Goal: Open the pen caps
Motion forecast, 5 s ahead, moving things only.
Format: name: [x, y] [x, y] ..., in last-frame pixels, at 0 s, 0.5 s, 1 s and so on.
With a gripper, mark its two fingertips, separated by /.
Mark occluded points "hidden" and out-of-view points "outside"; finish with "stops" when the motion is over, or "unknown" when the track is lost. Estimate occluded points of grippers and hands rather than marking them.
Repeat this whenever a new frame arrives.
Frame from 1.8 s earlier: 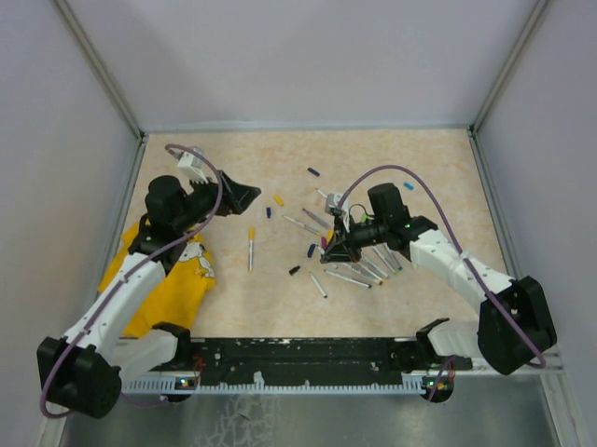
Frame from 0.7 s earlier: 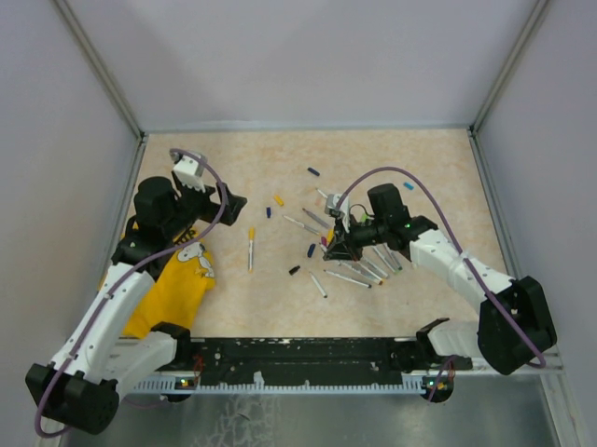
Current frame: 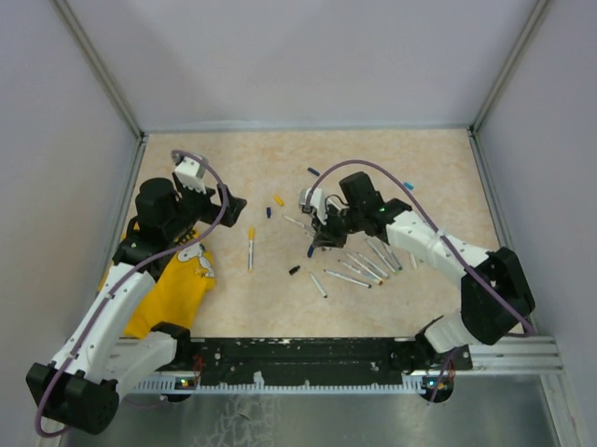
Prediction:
white pen with blue tip: [317, 241] [307, 228] [301, 231] [295, 234] [288, 236] stops
robot's left gripper: [215, 191]/[244, 200] [214, 192]/[243, 201] [213, 193]/[243, 202] [207, 191]/[238, 199] [207, 193]/[237, 202] [205, 193]/[236, 201] [207, 193]/[237, 202] [226, 201]/[251, 209] [237, 226]/[257, 229] [236, 238]/[257, 237] [242, 252]/[269, 253]
robot's right gripper: [313, 243]/[313, 242] [306, 231]/[306, 229] [295, 230]/[296, 229] [287, 237]/[287, 236] [288, 240]/[292, 232] [301, 225]/[305, 216] [338, 228]/[342, 220] stops

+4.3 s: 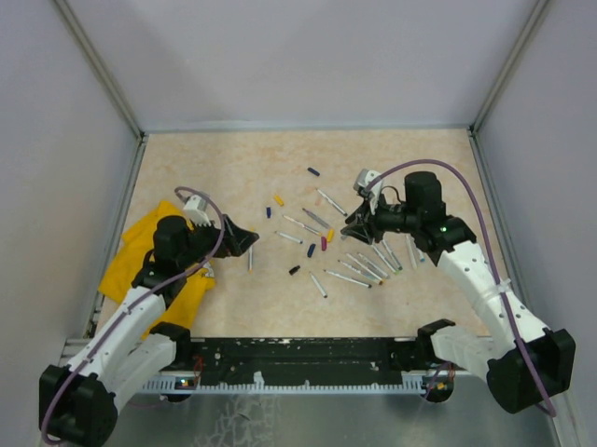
robot's left gripper: [235, 234]/[256, 235] [241, 249]/[266, 250] [239, 254]/[267, 255] [232, 254]/[261, 255] [231, 258]/[260, 259] [232, 260]/[260, 262] [234, 260]/[262, 262] [244, 253]/[258, 255] [250, 252]/[257, 253] [252, 256]/[253, 256] [257, 255]/[257, 255]
robot's right gripper: [341, 230]/[345, 221] [341, 230]/[344, 222] [341, 230]/[344, 222] [341, 230]/[344, 222] [340, 230]/[344, 222] [340, 230]/[344, 222] [340, 231]/[344, 223] [340, 231]/[343, 223] [340, 231]/[343, 223] [337, 235]/[340, 227] [331, 241]/[333, 233]

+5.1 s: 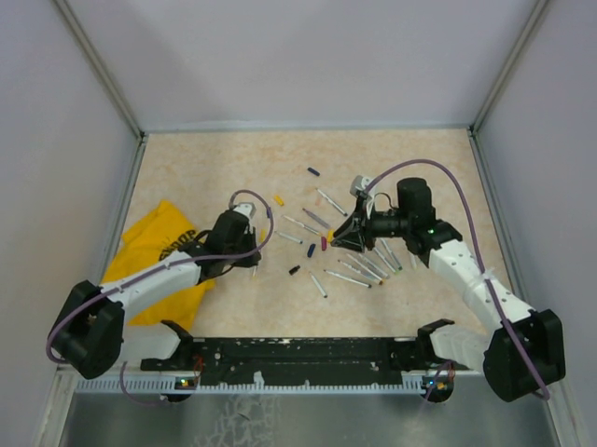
white pen with yellow tip: [258, 254] [270, 254] [281, 254] [294, 257] [301, 257] [305, 255] [304, 252] [302, 250] [304, 249] [309, 244] [314, 244]
yellow pen cap: [263, 235] [274, 233] [284, 232] [296, 235] [302, 234] [304, 231] [300, 229] [298, 227] [298, 226] [304, 221] [308, 221]
robot's left gripper: [258, 256]/[259, 256] [266, 254]/[266, 254] [280, 257]/[281, 257] [295, 259]/[295, 259] [302, 258]/[303, 258] [306, 255]/[307, 255] [304, 251]/[305, 251] [303, 251]/[304, 252] [304, 250]/[305, 250] [312, 244]/[312, 244] [317, 241]/[318, 241]
robot's right gripper: [331, 242]/[333, 235] [327, 244]/[329, 237] [324, 249]/[325, 241] [320, 256]/[321, 247] [317, 260]/[319, 248] [316, 261]/[317, 249] [316, 261]/[317, 249] [315, 262]/[317, 250] [314, 261]/[316, 249] [313, 261]/[314, 250] [310, 257]/[311, 255]

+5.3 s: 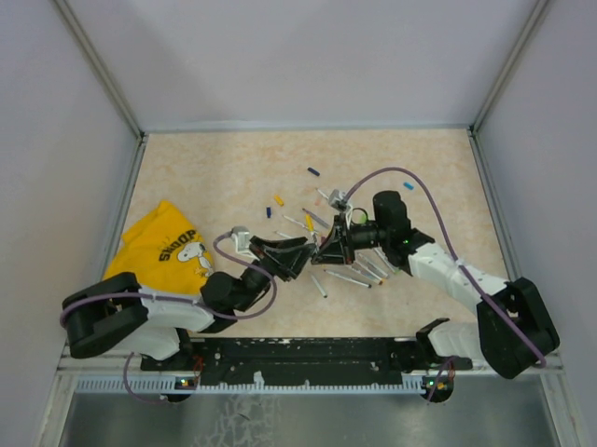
white pen with yellow tip: [315, 245] [317, 250] [316, 250] [311, 253] [305, 257] [303, 257] [309, 250] [300, 240] [291, 237] [283, 241] [279, 244]
yellow pen cap: [309, 223] [308, 230] [307, 230] hidden hidden hidden hidden [254, 227] stops
robot's left gripper: [307, 238]/[315, 244] [295, 227]/[306, 234] [314, 230]/[318, 231] [311, 227]/[312, 227] [263, 188]/[263, 188] [248, 218]/[249, 217] [251, 224]/[252, 223] [250, 227]/[254, 225] [239, 225]/[247, 221] [216, 227]/[226, 221] [207, 230]/[218, 224]
robot's right gripper: [311, 259]/[311, 258] [313, 266]/[313, 264] [313, 268]/[313, 266] [313, 267]/[313, 265] [305, 268]/[305, 267] [308, 269]/[308, 267] [312, 263]/[313, 262] [314, 260]/[314, 258] [295, 251]/[296, 249] [291, 257]/[291, 255] [290, 256]/[291, 253]

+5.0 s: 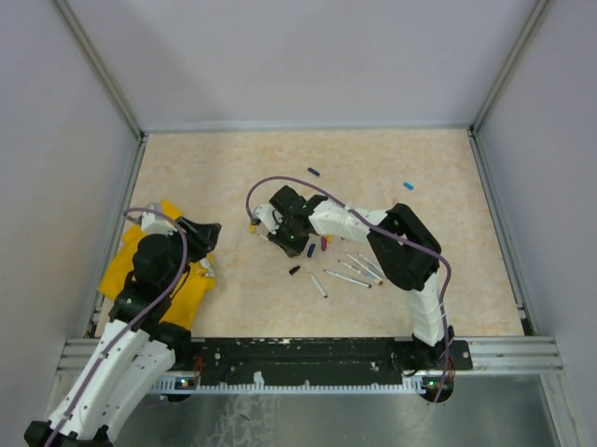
robot's left gripper: [207, 231]/[218, 224] [213, 230]/[232, 224] [230, 205]/[246, 203] [238, 183]/[250, 178] [280, 185]/[297, 183] [259, 191]/[287, 189] [228, 203]/[257, 200] [227, 193]/[256, 197] [227, 192]/[257, 198] stops
robot's right gripper: [290, 256]/[291, 253] [290, 258]/[293, 251] [309, 234]/[313, 222] [354, 213]/[363, 198] [367, 207]/[378, 193] [370, 208]/[383, 192] [382, 196]/[414, 178] [382, 194]/[415, 178] [384, 193]/[417, 176] [388, 189]/[423, 175] [389, 189]/[424, 175]

